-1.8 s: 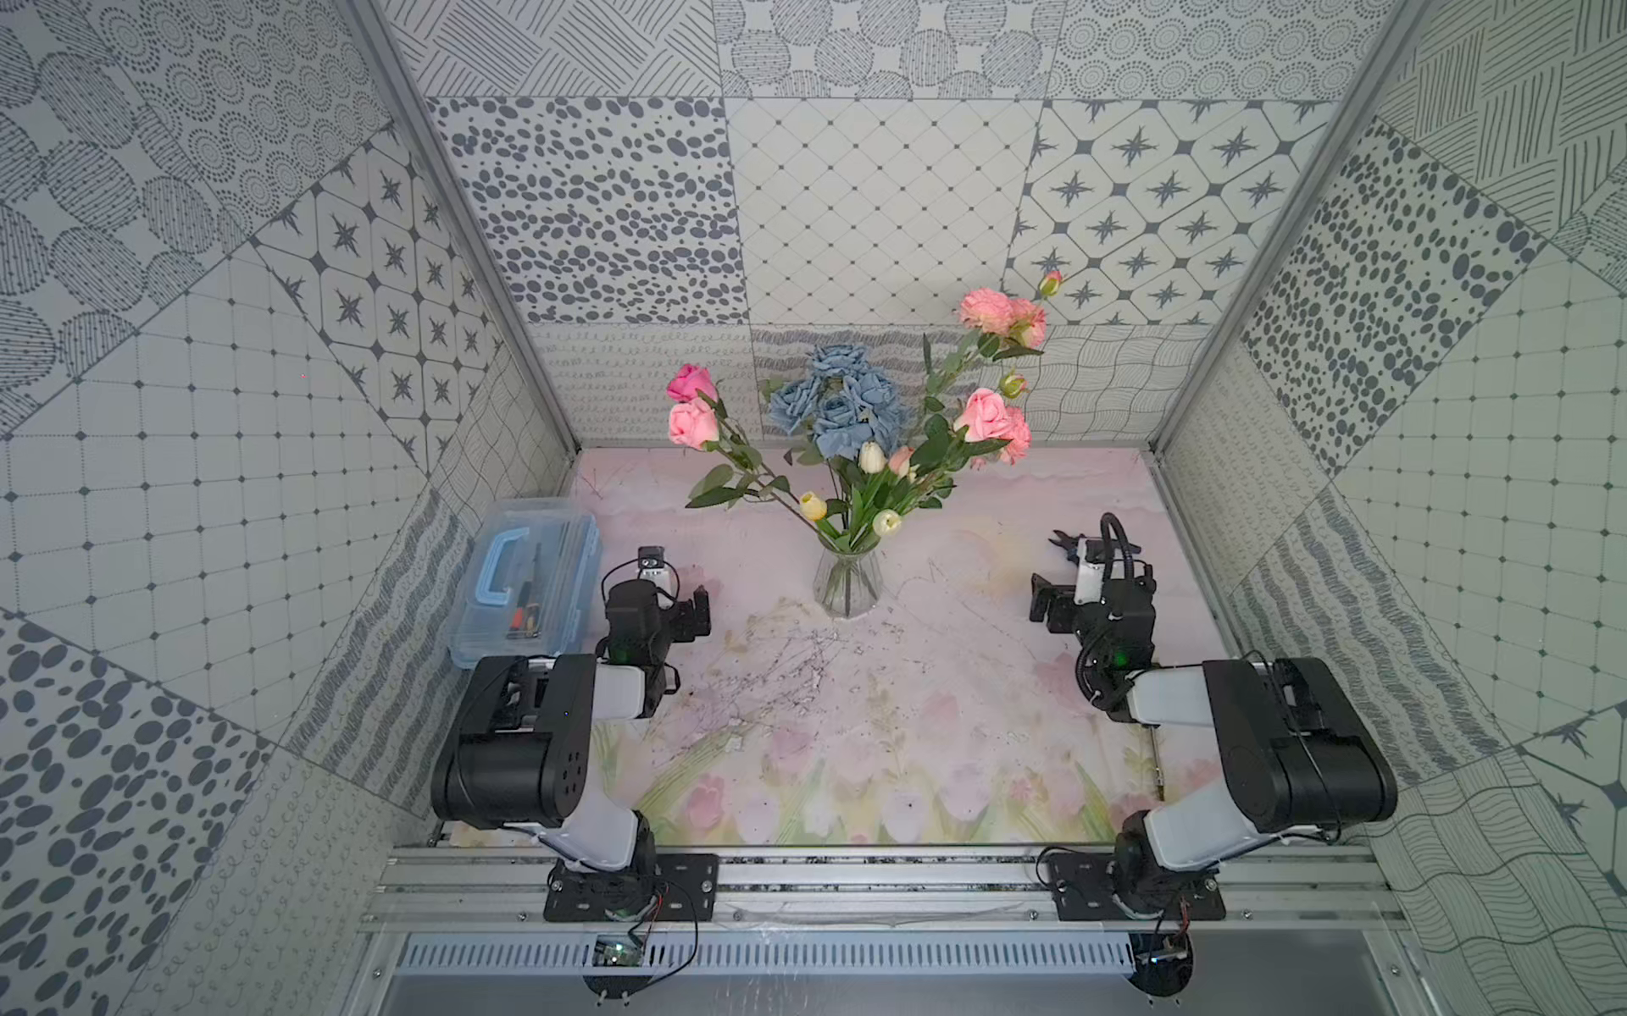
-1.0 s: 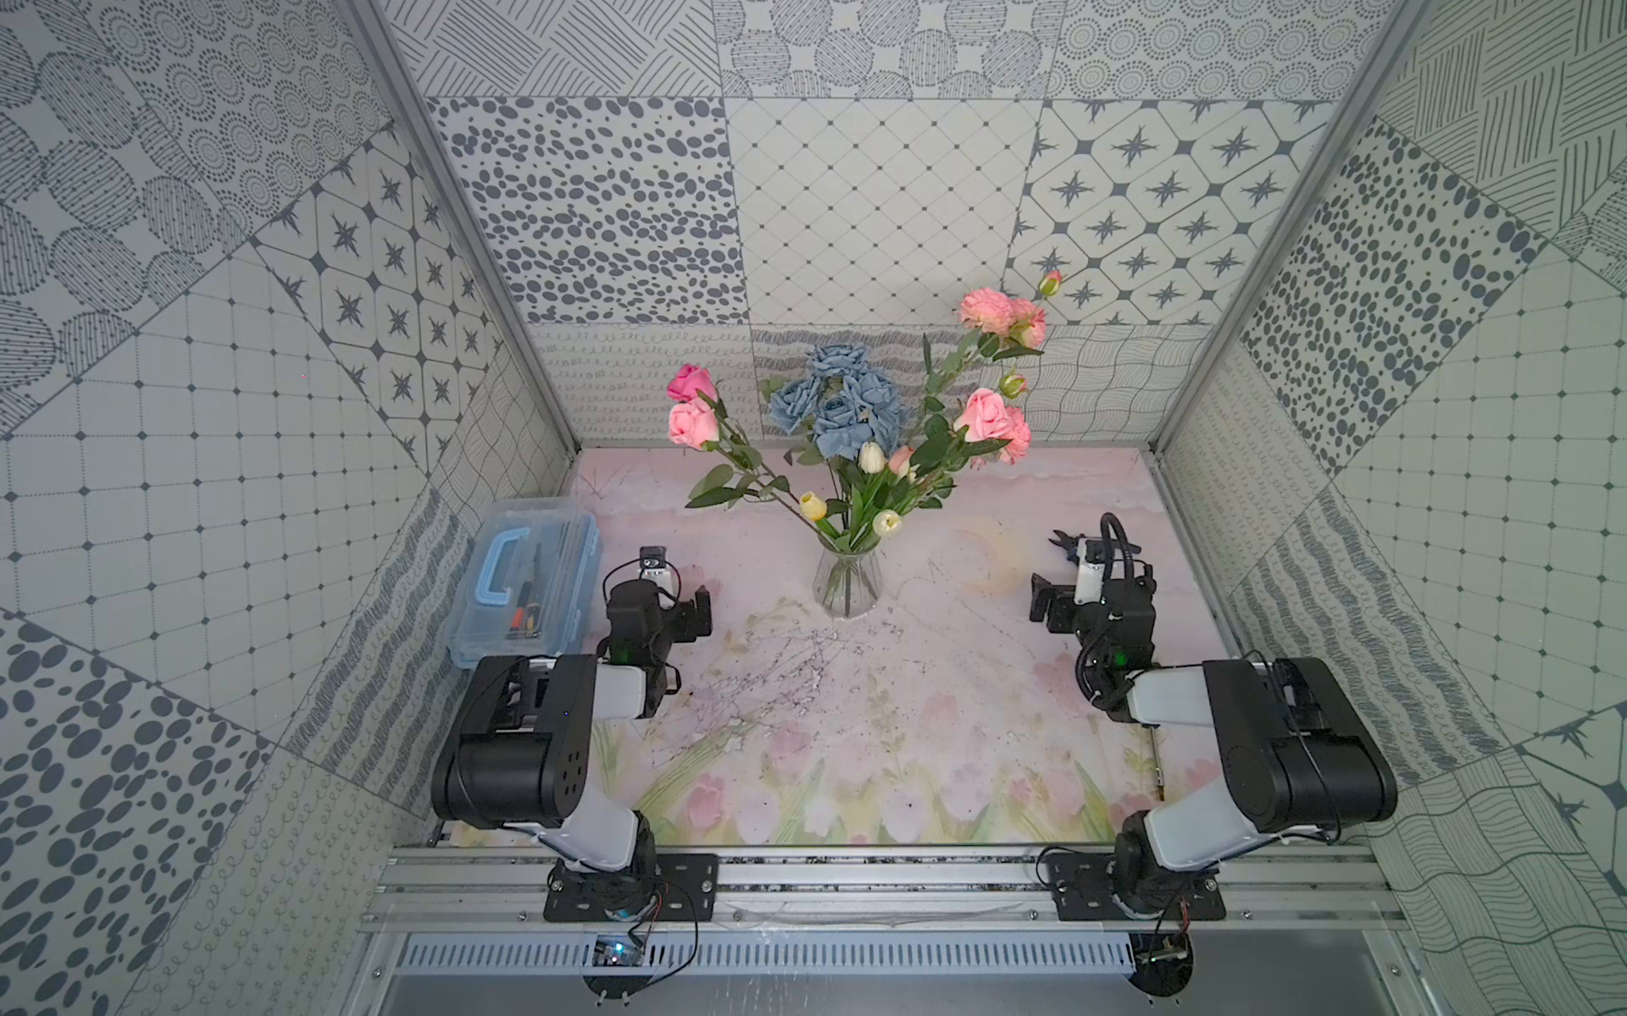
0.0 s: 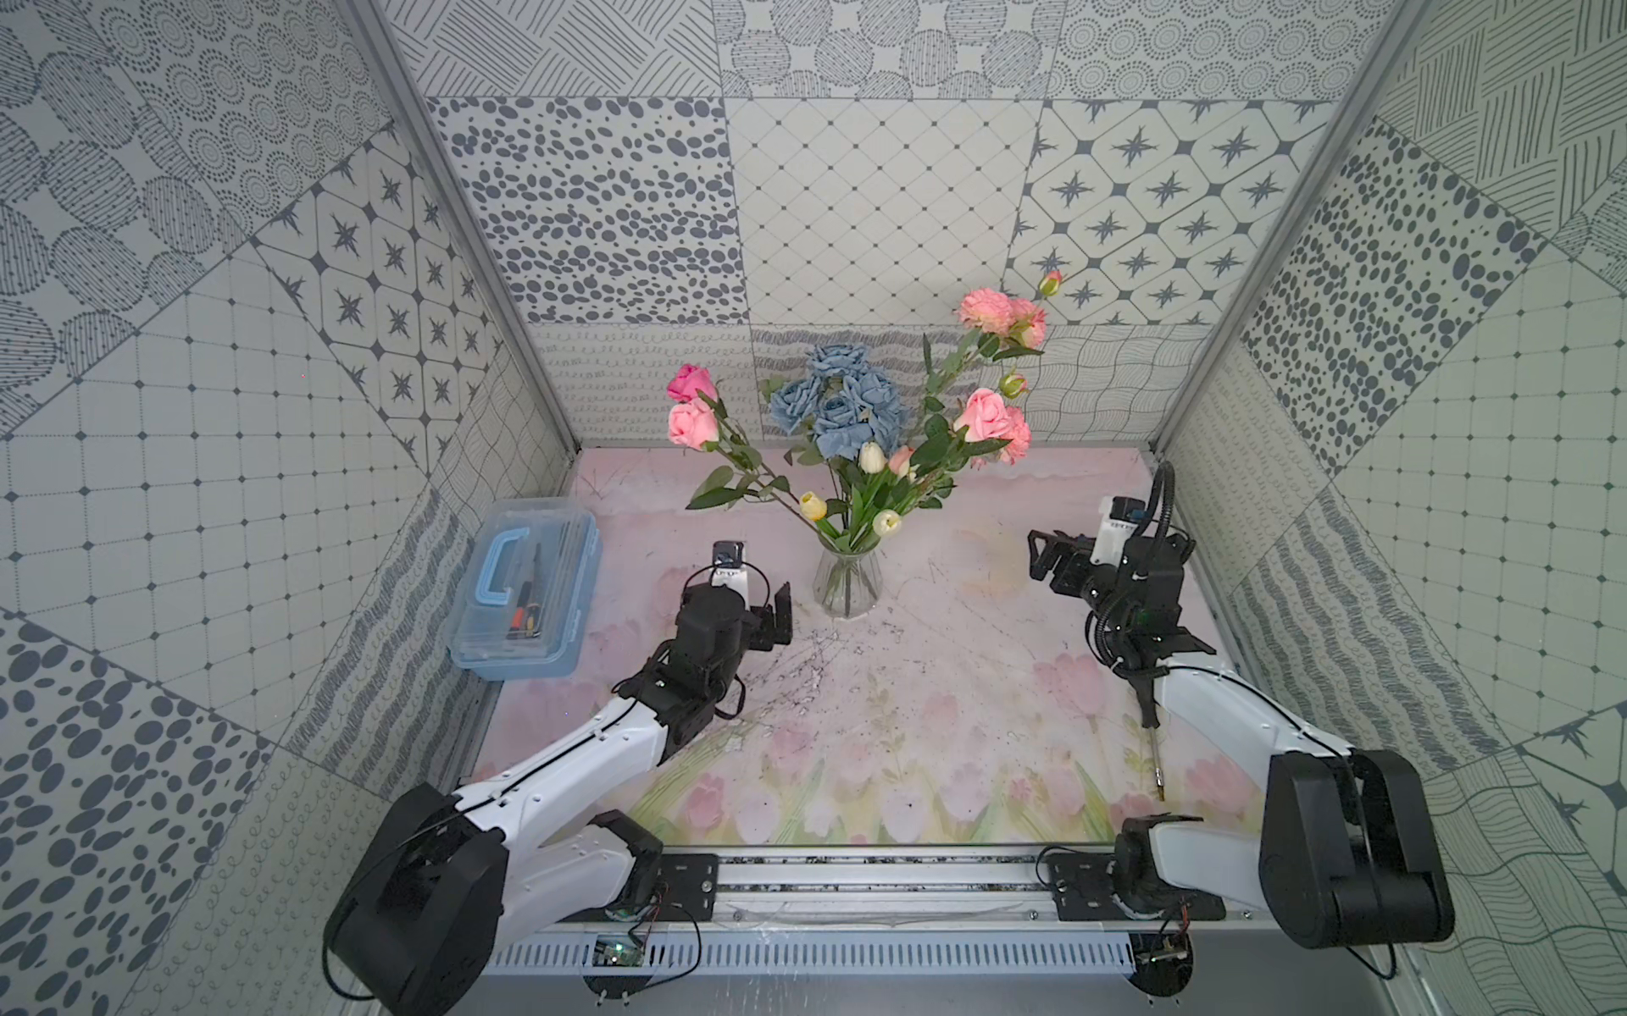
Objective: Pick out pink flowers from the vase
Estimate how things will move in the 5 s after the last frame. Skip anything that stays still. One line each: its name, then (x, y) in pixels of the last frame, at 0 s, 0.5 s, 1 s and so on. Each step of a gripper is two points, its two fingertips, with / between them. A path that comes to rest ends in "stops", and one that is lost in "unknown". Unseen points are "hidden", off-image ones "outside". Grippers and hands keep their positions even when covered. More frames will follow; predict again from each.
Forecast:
clear glass vase: (849, 574) (852, 571) (853, 564) (857, 542) (862, 522) stops
light pink rose: (745, 472) (751, 471) (754, 465) (759, 438) (766, 413) (770, 410) (773, 406) (773, 406) (769, 406) (771, 402) (768, 371)
light pink rose: (936, 462) (940, 461) (942, 457) (941, 439) (941, 419) stops
short coral pink peony stem: (958, 457) (963, 456) (966, 454) (966, 437) (966, 416) (966, 407) stops
tall coral pink peony stem: (971, 366) (976, 363) (982, 362) (991, 352) (995, 335) (989, 328) stops
magenta rose: (737, 444) (743, 443) (747, 437) (755, 415) (764, 395) stops
blue rose bunch: (841, 414) (848, 411) (853, 407) (858, 389) (862, 369) (863, 362) stops
pastel tulip bunch: (859, 508) (865, 505) (868, 499) (871, 478) (875, 455) stops
robot's left gripper: (719, 581)/(783, 585) (804, 603)/(860, 626) (832, 546)/(890, 565) (827, 516)/(883, 527) (840, 481)/(896, 487) (836, 488)/(894, 498) (776, 491)/(839, 491) (757, 448)/(806, 441) (787, 427)/(813, 423) (807, 424)/(809, 424) (805, 394)/(807, 394)
robot's right gripper: (1030, 535)/(1081, 546) (976, 590)/(1022, 595) (984, 599)/(1032, 604) (984, 601)/(1033, 606) (984, 602)/(1033, 607) (982, 602)/(1031, 607) (973, 605)/(1017, 610) stops

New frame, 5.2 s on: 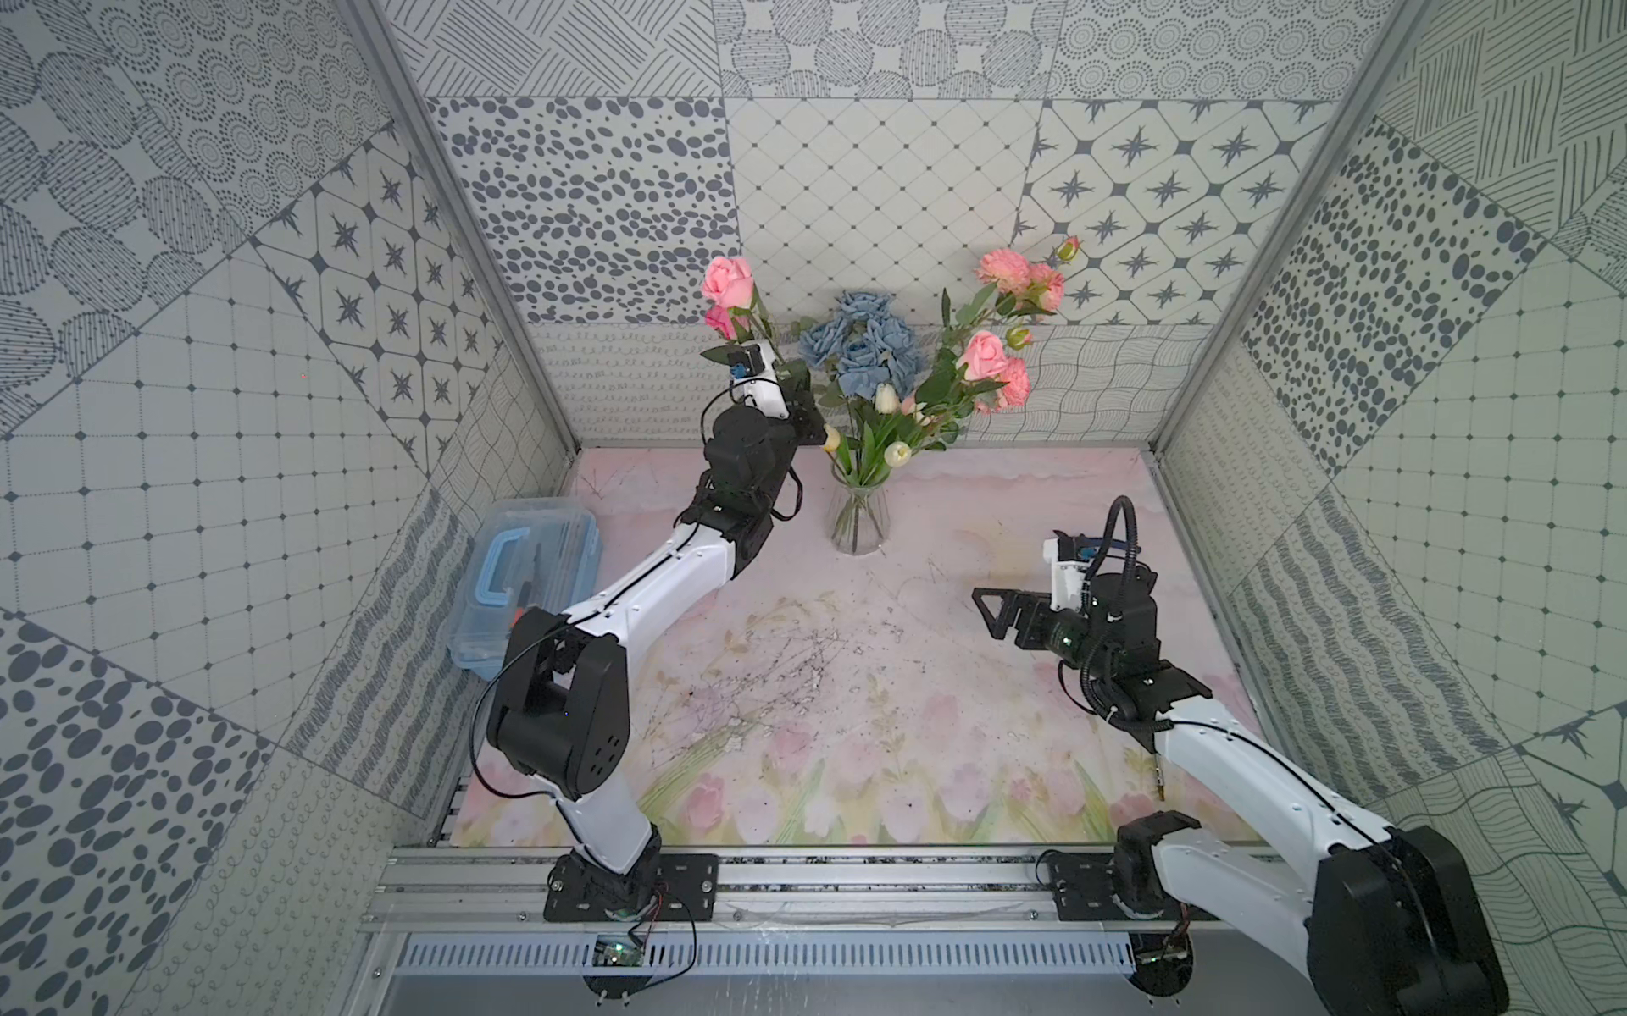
light pink rose: (765, 353) (737, 278) (813, 319) (917, 387) (969, 435) (971, 447) (986, 483) (1025, 564) (1025, 564) (1025, 559) (1007, 571)
robot's left gripper: (804, 371)/(806, 371) (783, 311)/(786, 311) (812, 293)/(814, 294) (946, 437)/(948, 438) (982, 508)/(983, 510) (977, 503)/(987, 517) (896, 475)/(937, 504) (860, 486)/(910, 511) (854, 493)/(905, 517) stops
robot's right gripper: (974, 593)/(1018, 597) (981, 558)/(1023, 555) (970, 545)/(1000, 524) (950, 541)/(966, 516) (938, 534)/(941, 529) (939, 535)/(940, 533) (968, 555)/(970, 555) (1013, 604)/(1016, 604) (1023, 590)/(1025, 591) (1024, 586)/(1027, 587) (1003, 580)/(1038, 586)

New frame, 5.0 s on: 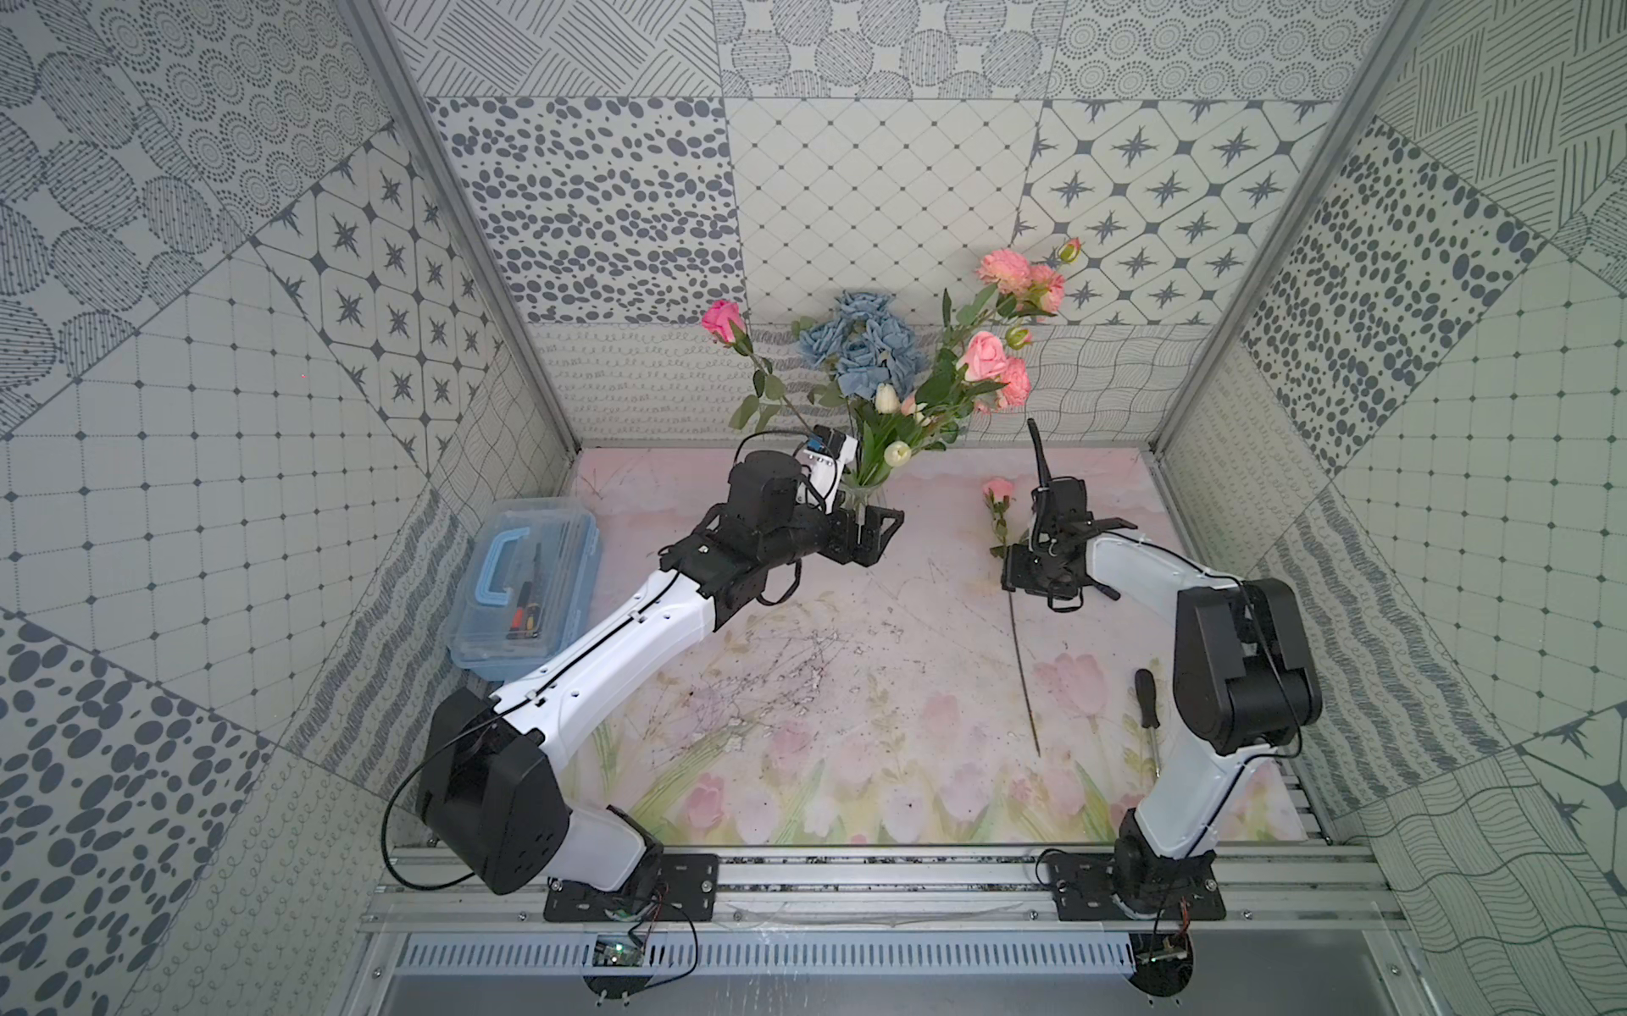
light pink rose: (938, 406) (938, 406) (938, 406) (937, 406) (935, 401) (952, 388) (999, 349) (1114, 331) (1110, 440) (1063, 532) (1036, 547)
robot's left gripper: (846, 496)/(901, 517) (810, 516)/(869, 535) (784, 522)/(846, 536) (772, 524)/(835, 537) (772, 525)/(835, 538) (772, 525)/(835, 538) (772, 527)/(835, 540) (774, 527)/(838, 539) (781, 528)/(842, 539) (785, 530)/(846, 542) (792, 536)/(852, 549)
robot's right gripper: (1003, 580)/(1038, 586) (947, 533)/(987, 534) (931, 450)/(942, 450) (909, 427)/(920, 428) (903, 421)/(908, 422) (906, 421)/(908, 422) (938, 374)/(940, 373) (1041, 359)/(1045, 357) (1078, 487)/(1082, 487) (1053, 553)/(1057, 553) (1005, 537)/(1008, 538)

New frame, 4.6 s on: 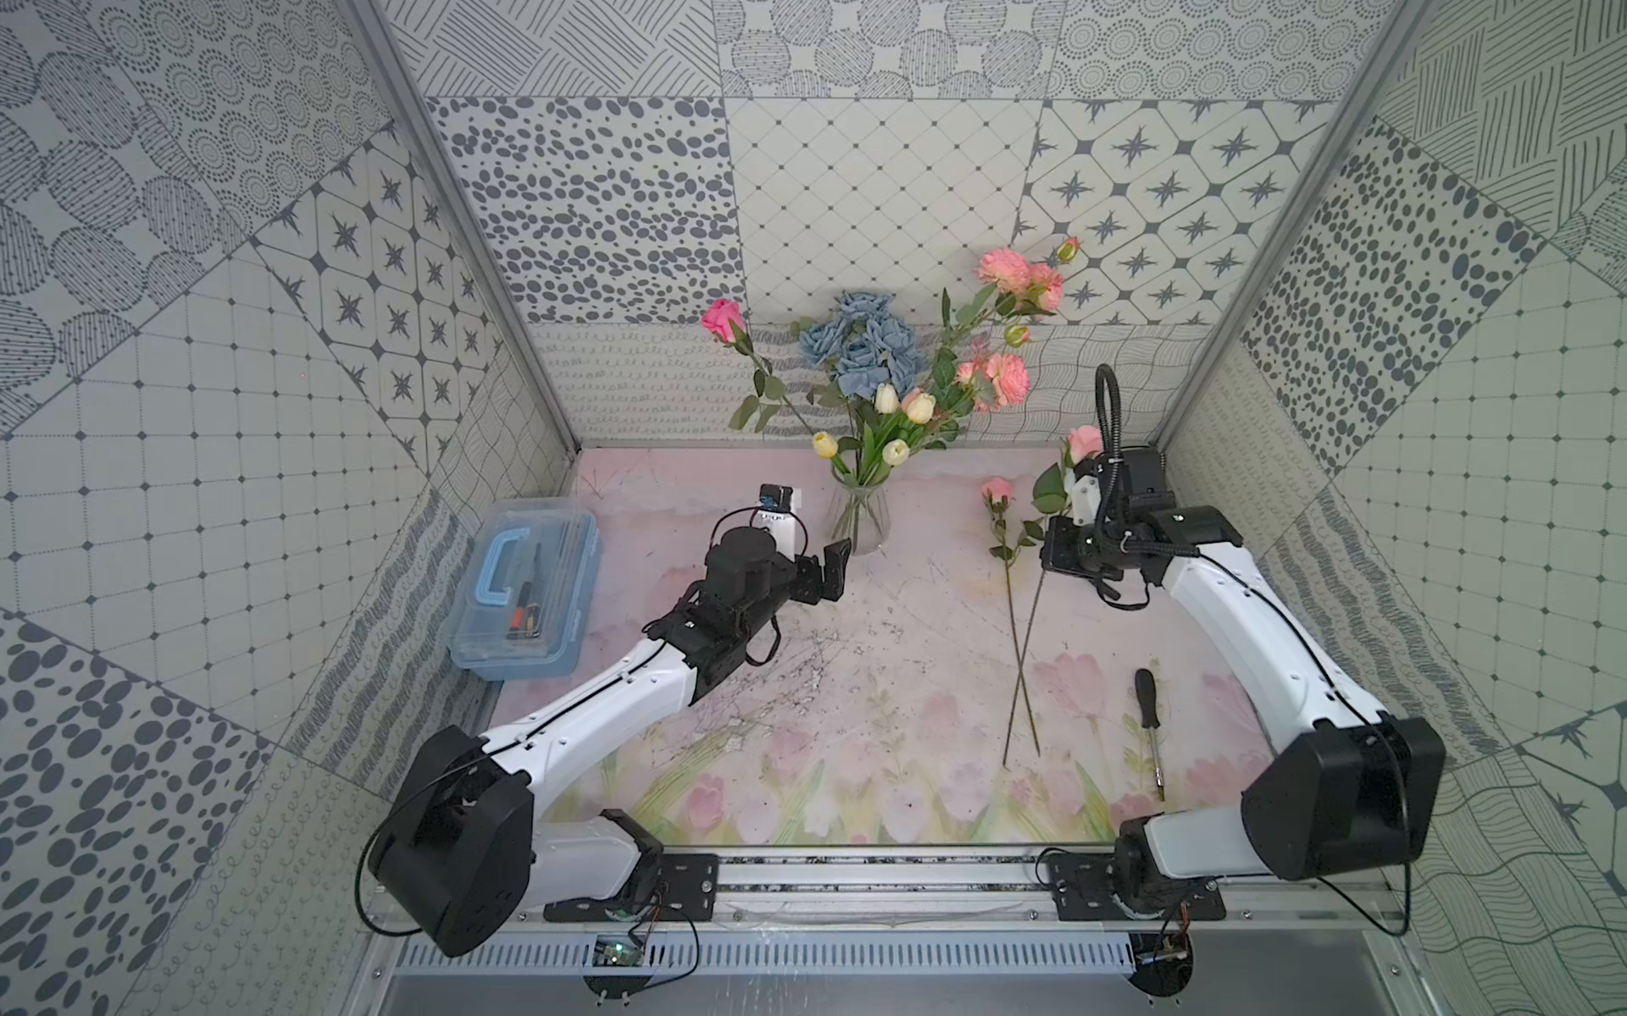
light pink rose: (1053, 538) (1032, 549) (1011, 560) stops
short coral pink peony stem: (961, 401) (961, 401) (961, 401) (961, 401) (961, 401) (961, 400) (958, 394) (954, 385) (953, 379) (959, 366) (973, 350)
robot's right gripper: (1041, 554)/(1044, 555) (1001, 533)/(1004, 534) (997, 551)/(1004, 553) (997, 543)/(1029, 550) (977, 495)/(1016, 501) (940, 451)/(963, 454) (929, 433)/(950, 438) (923, 414)/(939, 420) (928, 400)/(935, 403) (939, 392)/(943, 393) (953, 376)/(958, 376)

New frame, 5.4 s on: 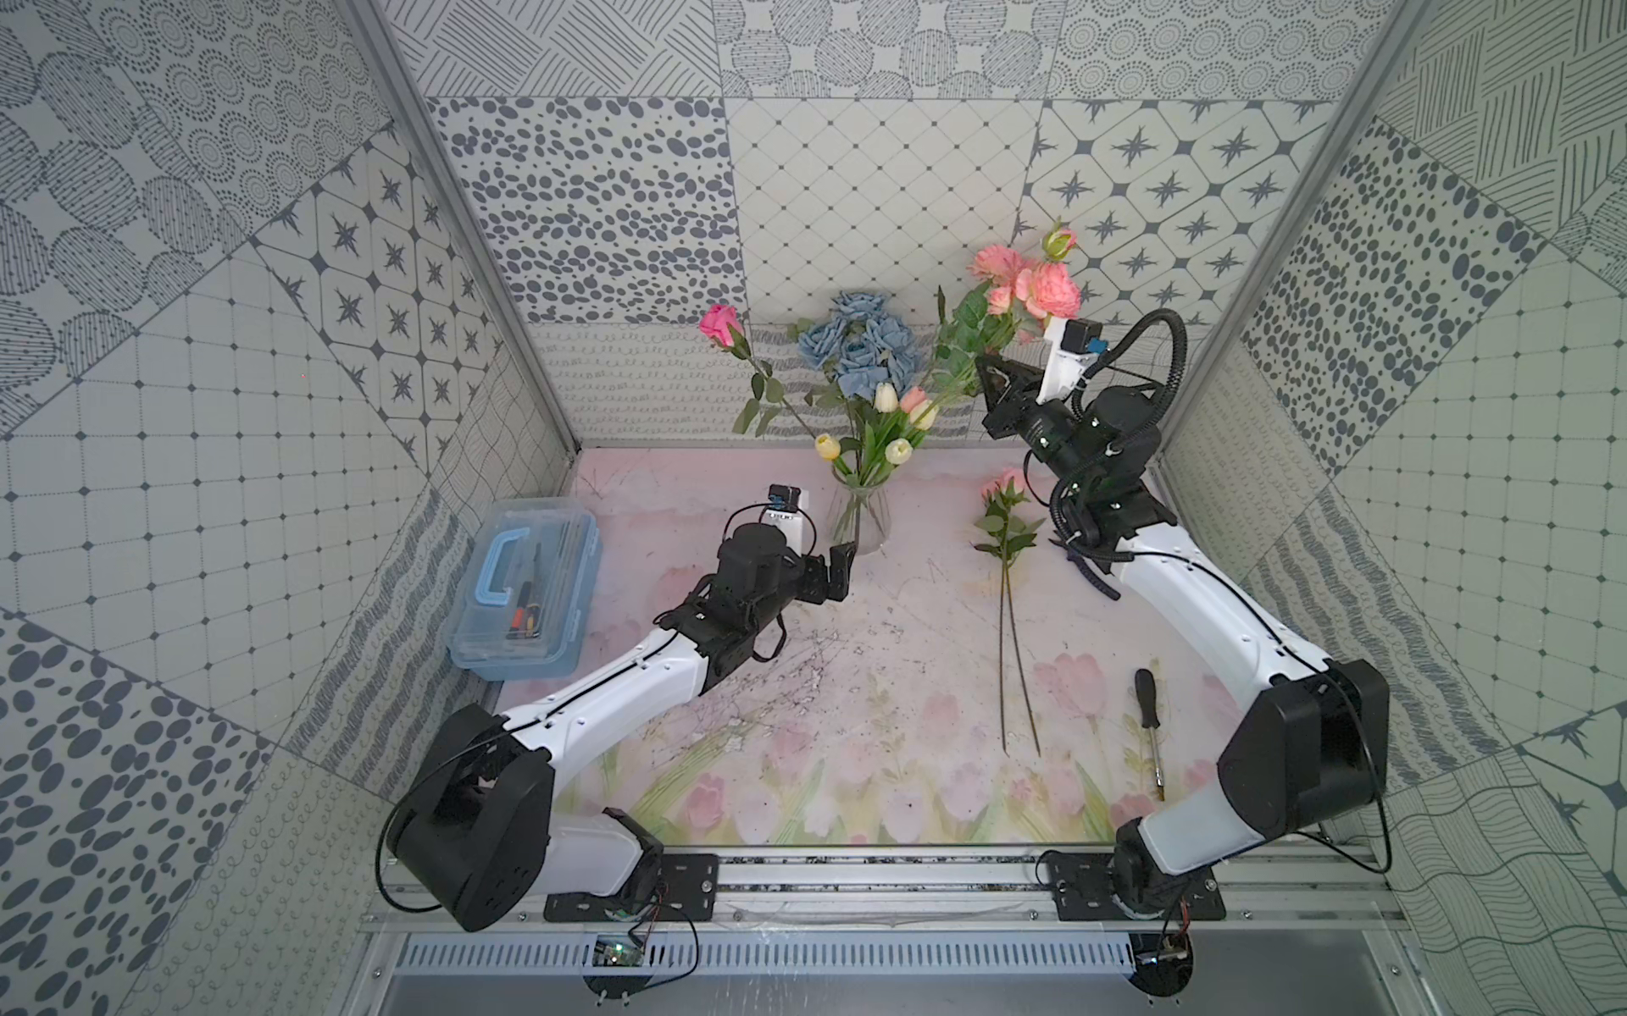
short coral pink peony stem: (989, 335) (1078, 307) (1124, 363) (1066, 509) (1029, 550) (1021, 561) stops
robot's right gripper: (978, 356)/(982, 356) (1056, 341)/(1059, 340) (1101, 398)/(1104, 398) (1066, 530)/(1069, 530) (1025, 555)/(1028, 556) (1020, 544)/(1042, 552) (1015, 453)/(1053, 465) (951, 419)/(980, 430) (942, 369)/(954, 380) (928, 345)/(932, 351) (931, 353)/(933, 354)

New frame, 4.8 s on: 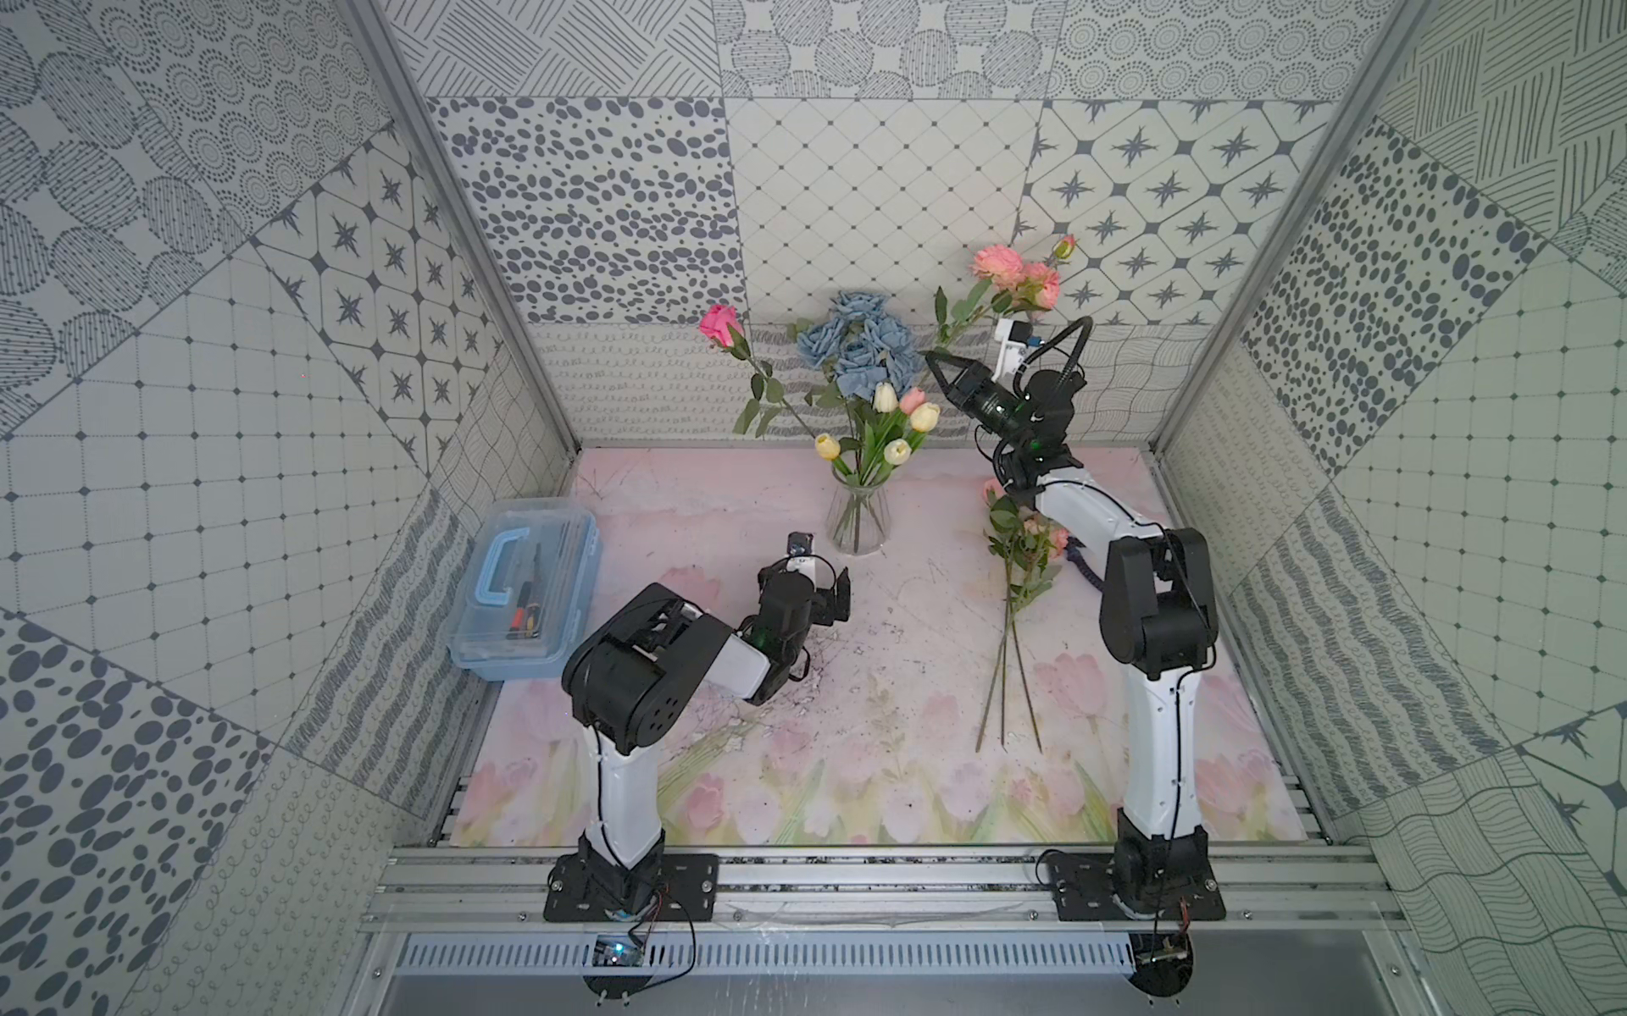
tall coral pink peony stem: (981, 317) (1015, 277) (1101, 233) (1202, 240) (1212, 318) (1099, 455) (1036, 544) (1023, 556) stops
robot's left gripper: (791, 563)/(846, 572) (806, 519)/(861, 528) (807, 513)/(863, 520) (809, 506)/(866, 514) (806, 512)/(863, 521) (805, 516)/(863, 527) (809, 519)/(866, 531) (810, 524)/(866, 536) (811, 527)/(867, 539) (803, 540)/(860, 552) (803, 548)/(859, 561)
robot's right gripper: (927, 354)/(929, 356) (948, 326)/(950, 327) (1004, 287)/(1008, 287) (1097, 312)/(1101, 311) (1123, 382)/(1128, 382) (1064, 501)/(1068, 502) (1022, 559)/(1026, 560) (1012, 550)/(1034, 558) (1007, 454)/(1041, 460) (909, 475)/(924, 473) (880, 452)/(894, 450)

